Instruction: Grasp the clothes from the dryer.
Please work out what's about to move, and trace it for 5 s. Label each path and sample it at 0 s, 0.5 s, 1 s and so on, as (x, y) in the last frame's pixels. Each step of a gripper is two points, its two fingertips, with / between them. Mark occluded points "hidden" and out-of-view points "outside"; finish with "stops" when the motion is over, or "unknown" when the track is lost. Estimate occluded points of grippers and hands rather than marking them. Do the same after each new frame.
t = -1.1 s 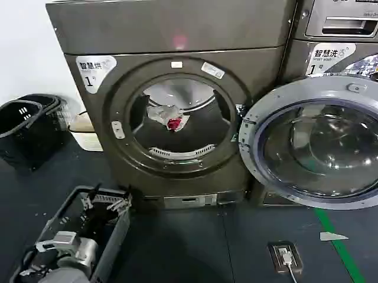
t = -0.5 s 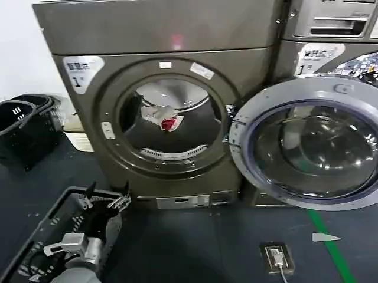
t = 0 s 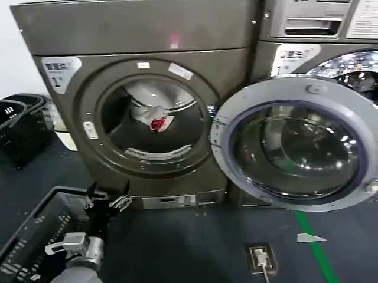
white and red clothes: (152, 119) (146, 119) (144, 125) (141, 131) (139, 139) (137, 150) (135, 159) hidden hidden hidden hidden
black robot gripper: (96, 180)/(129, 180) (100, 176)/(132, 177) (100, 175)/(133, 176) (101, 174)/(134, 175) (101, 173)/(135, 174) (101, 173)/(135, 174) (102, 173)/(136, 174) (102, 172)/(136, 173) (108, 162)/(139, 164) (113, 154)/(140, 156) (118, 152)/(142, 154)

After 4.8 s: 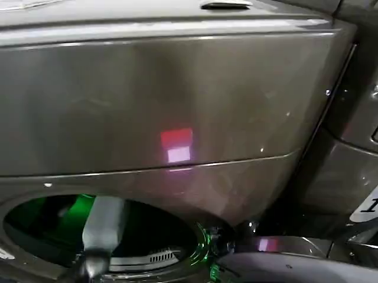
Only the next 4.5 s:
black robot gripper: (116, 152)/(141, 154) (120, 153)/(144, 155) (124, 153)/(145, 155) (130, 152)/(140, 154) (133, 153)/(137, 154) (131, 152)/(134, 152) (127, 151)/(130, 151) (125, 156)/(128, 156) (124, 158)/(128, 159) (124, 159)/(128, 160)

